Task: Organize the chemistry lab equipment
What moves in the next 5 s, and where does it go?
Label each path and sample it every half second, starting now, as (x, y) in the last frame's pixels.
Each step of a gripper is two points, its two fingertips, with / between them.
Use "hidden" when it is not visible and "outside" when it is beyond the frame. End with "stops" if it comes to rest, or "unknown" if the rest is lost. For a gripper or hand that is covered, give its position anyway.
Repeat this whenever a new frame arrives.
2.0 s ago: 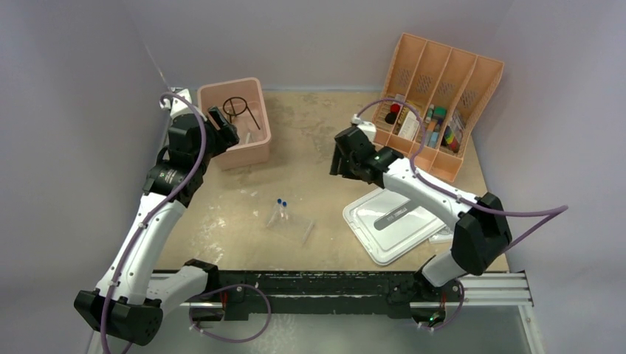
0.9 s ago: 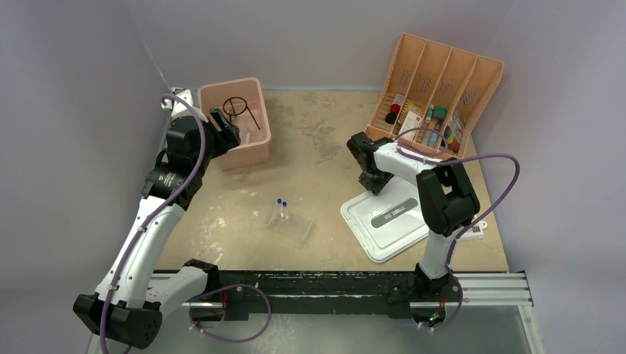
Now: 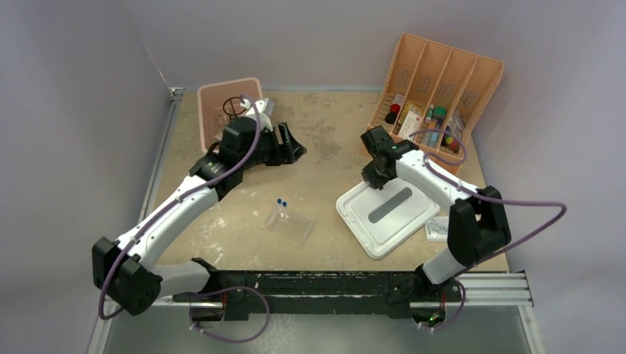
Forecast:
white plastic lid: (389, 207) (383, 201) (379, 200) (376, 198) (355, 188) (310, 122) (248, 61) (229, 68) (227, 94) (232, 102) (233, 112)
robot's left gripper: (287, 149)/(304, 148) (323, 177)/(339, 178) (340, 193)/(349, 193) (344, 195)/(347, 195) (333, 174)/(336, 174) (300, 125)/(302, 124) (217, 70)/(217, 67) (201, 75)/(201, 71) (200, 105)/(201, 101) (201, 117)/(201, 113) (197, 138)/(199, 131)
robot's right gripper: (367, 181)/(370, 183) (363, 174)/(366, 177) (359, 174)/(361, 177) (358, 174)/(360, 176) (354, 145)/(368, 160) (348, 115)/(362, 126) (325, 103)/(341, 113) (312, 102)/(328, 110) (303, 109)/(318, 114) (296, 117)/(312, 120) (283, 122)/(300, 121)

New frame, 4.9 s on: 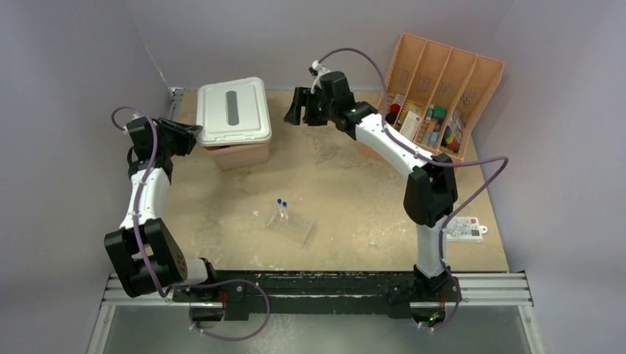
robot's left gripper: (198, 134)/(200, 128) (187, 150)/(195, 133) (195, 150)/(199, 140) (198, 140)/(200, 135) (198, 143)/(203, 132) (196, 145)/(204, 131) (196, 141)/(204, 127) (192, 112)/(201, 97) (200, 108)/(206, 97) stops
robot's right gripper: (285, 119)/(302, 119) (275, 127)/(292, 124) (266, 132)/(284, 128) (264, 131)/(280, 128) (267, 130)/(277, 130) (268, 130)/(278, 132) (270, 131)/(279, 133) (274, 133)/(290, 133) (274, 129)/(290, 128) (279, 128)/(295, 128) (289, 129)/(305, 129)

